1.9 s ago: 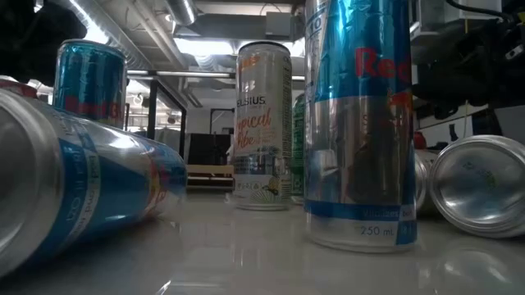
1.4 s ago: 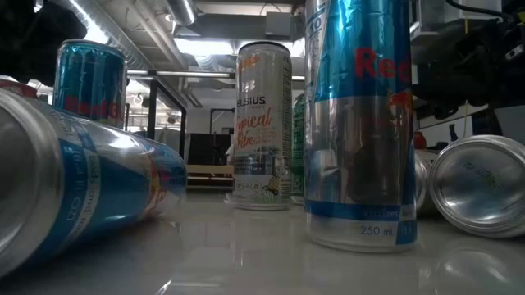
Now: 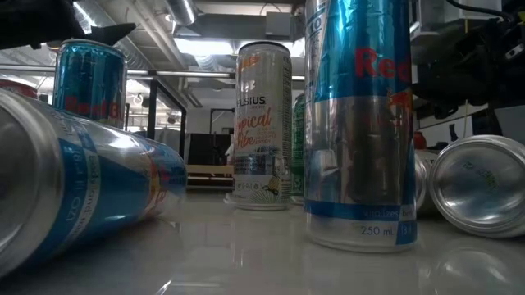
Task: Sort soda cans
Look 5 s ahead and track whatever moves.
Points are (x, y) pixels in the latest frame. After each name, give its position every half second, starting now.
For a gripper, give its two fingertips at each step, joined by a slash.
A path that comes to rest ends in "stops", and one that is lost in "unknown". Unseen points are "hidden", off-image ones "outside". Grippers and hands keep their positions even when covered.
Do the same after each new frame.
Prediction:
blue and silver Red Bull can: (88, 129) (88, 129) (88, 129) (88, 129) (88, 129) (88, 129) (88, 129) (97, 125) (143, 102) (190, 85) (216, 98)
robot's left gripper: (138, 27)/outside (165, 28)/outside (173, 29)/outside (116, 38)/(143, 6) (91, 51)/(123, 22) (94, 60)/(123, 29) (84, 76)/(110, 48) (83, 112)/(107, 95) (110, 105)/(124, 91) (199, 75)/(207, 60) (216, 95)/(221, 90)

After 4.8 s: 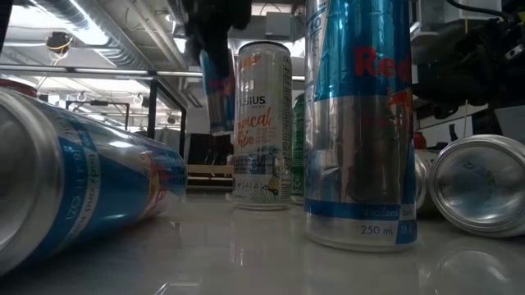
blue and silver Red Bull can: (219, 88) (210, 106) (200, 117) (194, 127) (194, 131) (196, 133) stops
robot's left gripper: (219, 85)/(225, 77) (208, 103)/(213, 101) (201, 109)/(207, 106) (195, 123)/(200, 120) (195, 127)/(200, 124) (196, 127)/(201, 124) (195, 127)/(202, 124) (195, 126)/(203, 123) (212, 100)/(222, 95) (233, 77)/(243, 69) (241, 71)/(250, 61)
robot's right gripper: (422, 77)/(412, 87) (422, 77)/(412, 87) (422, 77)/(412, 87) (422, 77)/(412, 87) (422, 77)/(412, 87) (422, 77)/(412, 87) (422, 77)/(412, 87) (422, 77)/(412, 87) (421, 63)/(411, 73) outside/(422, 16) outside/(414, 21)

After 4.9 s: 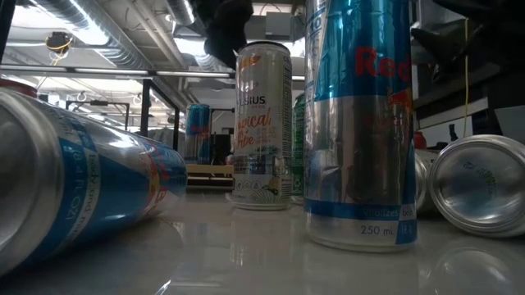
robot's right gripper: outside/(414, 28) outside/(413, 15) (421, 35)/(417, 73) (429, 101)/(436, 127) (441, 140)/(450, 156) (455, 181)/(464, 184) (463, 201)/(469, 198) (462, 201)/(468, 198) (455, 184)/(461, 185) (423, 147)/(432, 156) (387, 108)/(395, 124)

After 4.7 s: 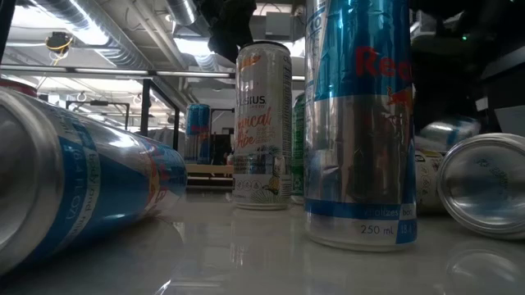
blue and silver Red Bull can: (443, 137) hidden hidden hidden (323, 66) (322, 61) (319, 58) stops
robot's left gripper: (246, 68)/(256, 58) (246, 68)/(256, 58) (246, 68)/(256, 58) (250, 66)/(259, 55) (273, 45)/(280, 27) (282, 34)/(293, 16) (297, 40)/(311, 23) (301, 45)/(316, 31) (301, 43)/(317, 30) (294, 50)/(310, 39) (290, 55)/(307, 43)
robot's right gripper: (408, 130)/(417, 142) (376, 101)/(385, 117) (344, 69)/(351, 84) (327, 69)/(339, 75) (306, 78)/(319, 81) (298, 74)/(313, 78) (296, 70)/(310, 75) (297, 69)/(310, 75) (298, 70)/(312, 75) (297, 69)/(310, 75) (293, 63)/(306, 69)

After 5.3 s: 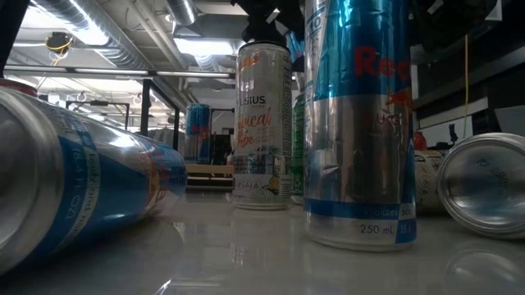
blue and silver Red Bull can: (315, 56) (315, 56) (315, 56) hidden hidden hidden hidden hidden (240, 137) stops
robot's left gripper: (292, 53)/(309, 41) (296, 50)/(309, 40) (296, 50)/(308, 41) (294, 55)/(305, 46) (274, 74)/(283, 70) (255, 91)/(261, 88) (245, 121)/(250, 119) (242, 123)/(247, 121) (239, 124)/(245, 123) stops
robot's right gripper: (293, 62)/(306, 68) (293, 61)/(306, 68) (293, 62)/(306, 68) (289, 62)/(310, 72) (289, 67)/(312, 76) stops

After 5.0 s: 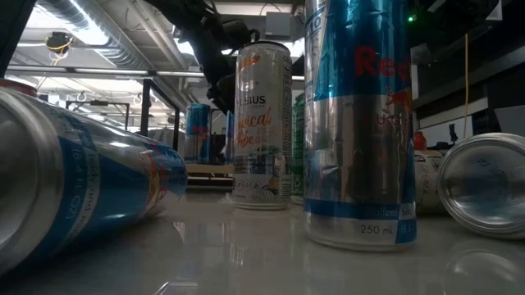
robot's left gripper: (236, 125)/(242, 125) (234, 127)/(240, 127) (233, 127)/(242, 126) (234, 111)/(243, 109) (232, 89)/(241, 83) (241, 67)/(247, 56) (259, 31)/(264, 2) outside outside (356, 1)/outside (351, 16)/outside

